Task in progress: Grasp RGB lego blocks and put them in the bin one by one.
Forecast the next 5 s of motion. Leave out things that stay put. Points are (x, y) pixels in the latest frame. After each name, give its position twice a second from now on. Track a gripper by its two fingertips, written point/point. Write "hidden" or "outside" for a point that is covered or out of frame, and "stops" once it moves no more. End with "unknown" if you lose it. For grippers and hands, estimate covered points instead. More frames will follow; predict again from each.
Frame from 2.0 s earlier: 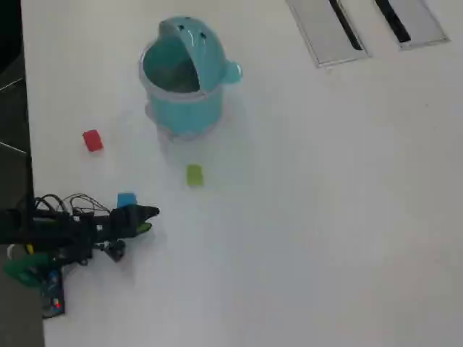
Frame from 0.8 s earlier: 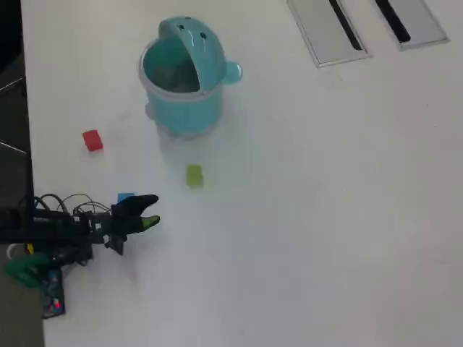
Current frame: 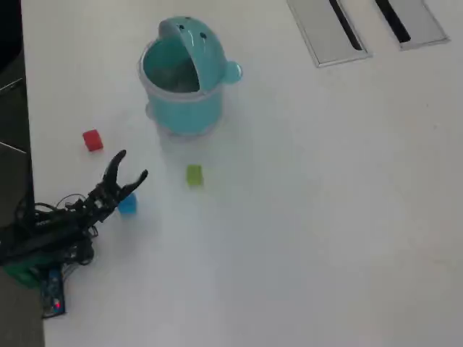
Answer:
red lego block: (93, 140) (93, 140) (93, 140) (93, 140) (93, 140) (92, 138) (88, 129) (92, 98) (98, 57) (125, 51) hidden
gripper: (132, 154)/(142, 166) (107, 129)/(122, 137) (71, 121)/(86, 122) (66, 130)/(79, 127) (77, 140)/(89, 136) (89, 141)/(100, 139) (86, 130)/(94, 128) (87, 102)/(96, 101) (95, 51)/(104, 53) (122, 47)/(130, 49) (155, 43)/(163, 45)

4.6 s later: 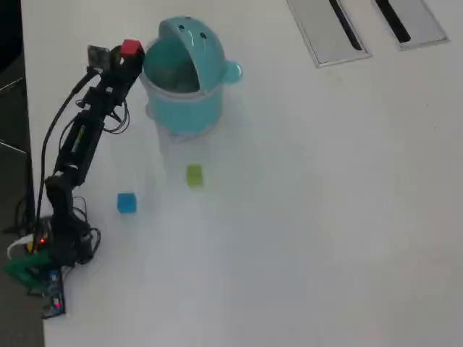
gripper: (127, 47)/(135, 48) (159, 46)/(166, 49) (159, 52)/(173, 56) (154, 60)/(167, 65) (150, 98)/(163, 104) (148, 135)/(159, 143) (161, 143)/(171, 151) (174, 160)/(185, 164) (190, 164)/(202, 166) (189, 172)/(201, 174) (192, 179)/(201, 180)

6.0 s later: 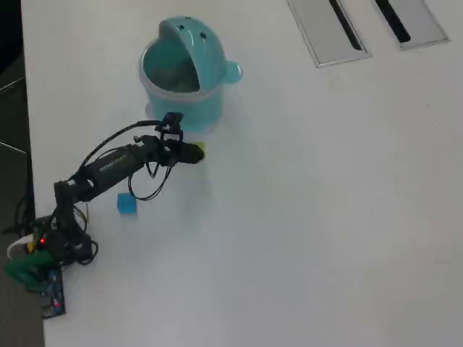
green lego block: (196, 151) (174, 113) (151, 75) hidden hidden hidden hidden hidden hidden hidden hidden
gripper: (190, 154)/(197, 155) (156, 101)/(163, 100) (134, 63)/(141, 61) (148, 58)/(154, 57) (153, 53)/(160, 52) (150, 59)/(161, 57) (137, 71)/(150, 71) (123, 82)/(136, 82) (111, 91)/(125, 91) (97, 144)/(111, 145) (105, 177)/(118, 178)

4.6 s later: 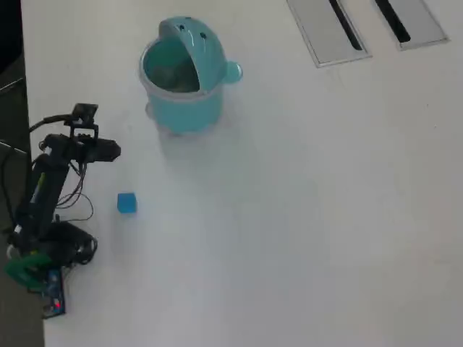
blue lego block: (127, 203) (127, 203) (127, 203) (127, 203) (127, 203) (127, 200) hidden (111, 87) (129, 58) (170, 83) (176, 92)
gripper: (99, 150)/(113, 151) (105, 180)/(118, 181) (110, 194)/(123, 193) (116, 200)/(128, 198) (117, 203)/(130, 202) (124, 203)/(132, 202) (118, 161)/(126, 160) (106, 94)/(114, 92) (127, 51)/(134, 49) (159, 55)/(169, 54) (156, 55)/(167, 55)

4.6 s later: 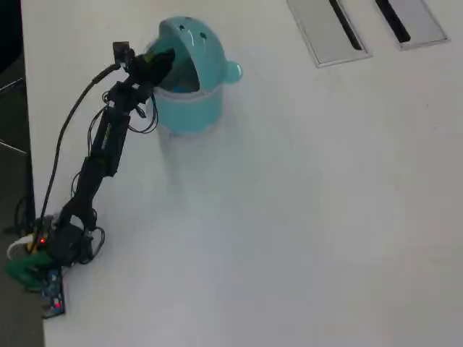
gripper: (157, 50)/(167, 50) (154, 54)/(166, 54) (141, 61)/(155, 62) (119, 64)/(134, 65) (103, 68)/(118, 70) (93, 74)/(109, 76) (82, 103)/(99, 105) (84, 124)/(100, 128) (99, 116)/(114, 125) (123, 115)/(134, 130) (145, 134)/(151, 148)

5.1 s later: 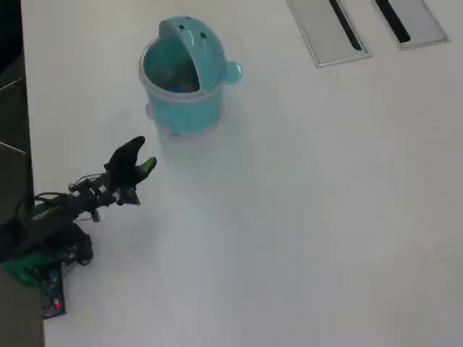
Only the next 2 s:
gripper: (148, 139)/(153, 152) (155, 170)/(159, 181) (154, 189)/(156, 197) (160, 204)/(159, 213) (158, 214)/(152, 223)

